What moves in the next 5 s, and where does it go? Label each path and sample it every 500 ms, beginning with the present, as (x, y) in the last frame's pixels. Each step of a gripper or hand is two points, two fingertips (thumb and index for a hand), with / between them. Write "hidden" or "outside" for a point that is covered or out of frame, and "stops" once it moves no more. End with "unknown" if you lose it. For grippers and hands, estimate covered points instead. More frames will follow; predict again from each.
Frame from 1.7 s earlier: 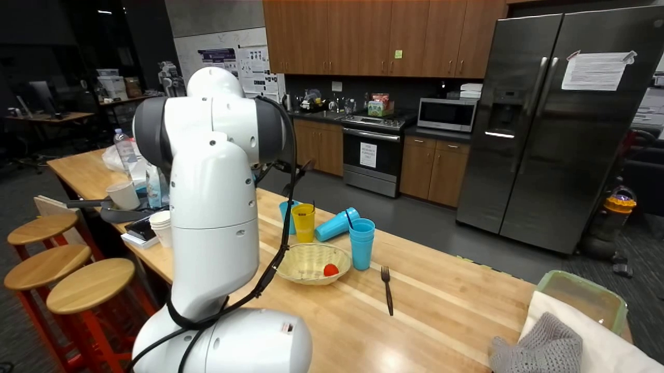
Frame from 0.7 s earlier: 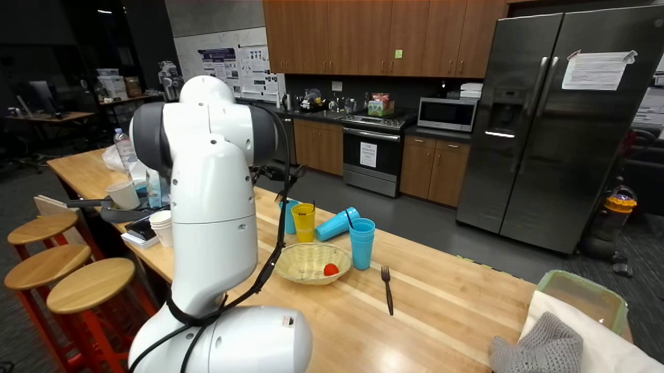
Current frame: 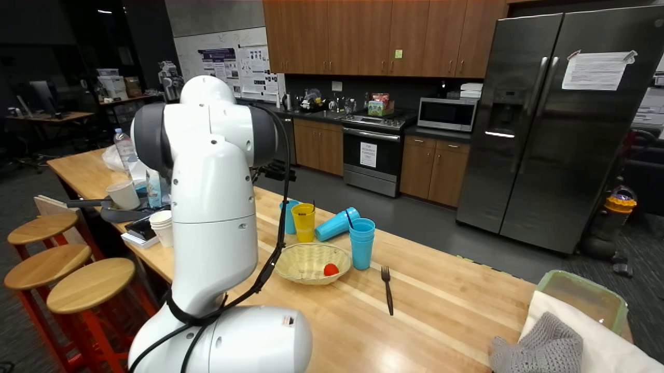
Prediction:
gripper: (297, 178)/(296, 173) (304, 176)/(303, 170) (307, 176)/(306, 171) (306, 179)/(305, 174) (300, 183)/(297, 179) (285, 185)/(276, 185) (272, 182)/(259, 188) (270, 188)/(255, 196) stops

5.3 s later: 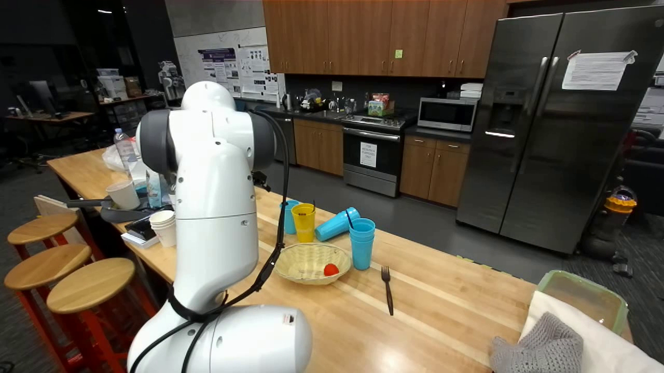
dark spoon: hidden hidden hidden hidden (187, 255) (241, 245) stops
human hand: outside outside outside (58, 368)/(64, 372) (117, 258)/(132, 264) outside (25, 346)/(19, 364) outside outside outside outside

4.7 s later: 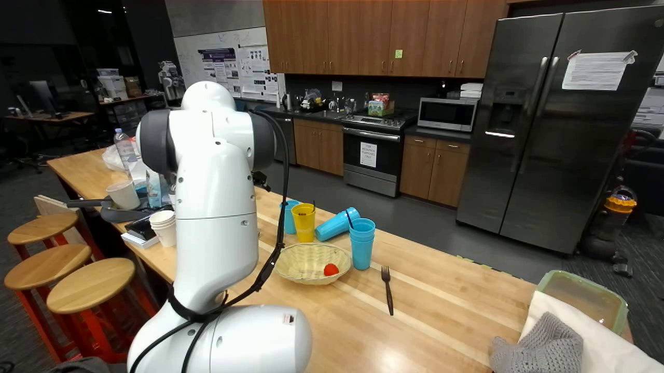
dark fork: hidden hidden hidden hidden hidden hidden (81, 298) (130, 261) (216, 250) (251, 256) (251, 256)
human hand: outside outside outside outside outside outside (54, 303)/(62, 298) (110, 274)/(117, 262) outside outside outside

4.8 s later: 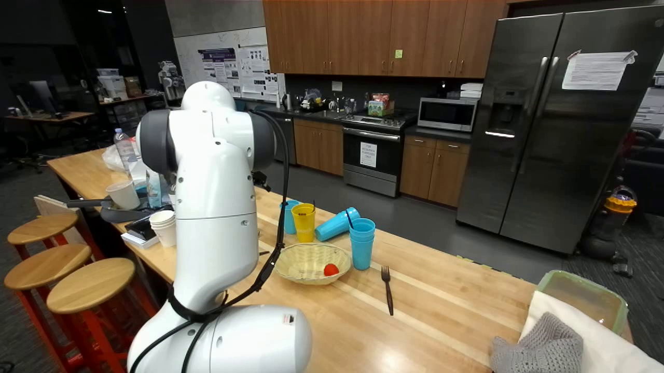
gripper: (271, 190)/(255, 199) (271, 190)/(255, 199) (271, 190)/(255, 199) (271, 190)/(255, 199) (271, 190)/(255, 199) (271, 190)/(255, 199) (260, 204)/(244, 211) (246, 231)/(233, 235) (251, 236)/(244, 239) stops

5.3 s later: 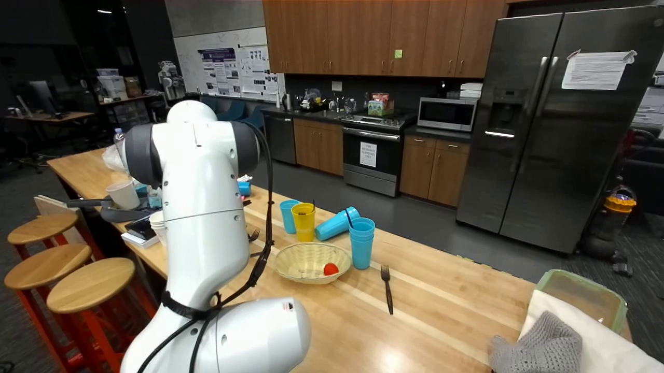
gripper: (250, 239)/(245, 239) (245, 239)/(245, 239) (246, 239)/(246, 239) (251, 231)/(250, 231) (259, 229)/(252, 228) (273, 224)/(260, 223) (268, 230)/(255, 228) (266, 233)/(255, 228) (265, 235)/(254, 229) (260, 232)/(254, 229) (255, 231)/(254, 231)

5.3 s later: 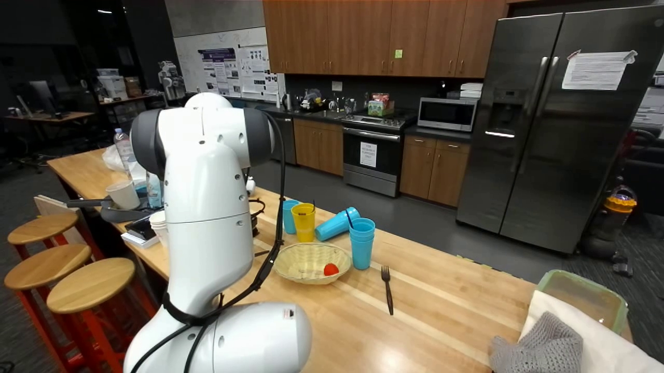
dark spoon: (245, 242) (253, 248) (254, 254) stops
gripper: (256, 232)/(255, 231) (271, 235)/(271, 235) (283, 224)/(283, 224) (280, 222)/(278, 222) (267, 238)/(261, 237) (262, 246)/(255, 244) (258, 248)/(250, 244) (255, 249)/(249, 244) (254, 251)/(249, 244) (248, 252)/(249, 244) (246, 254)/(249, 244)

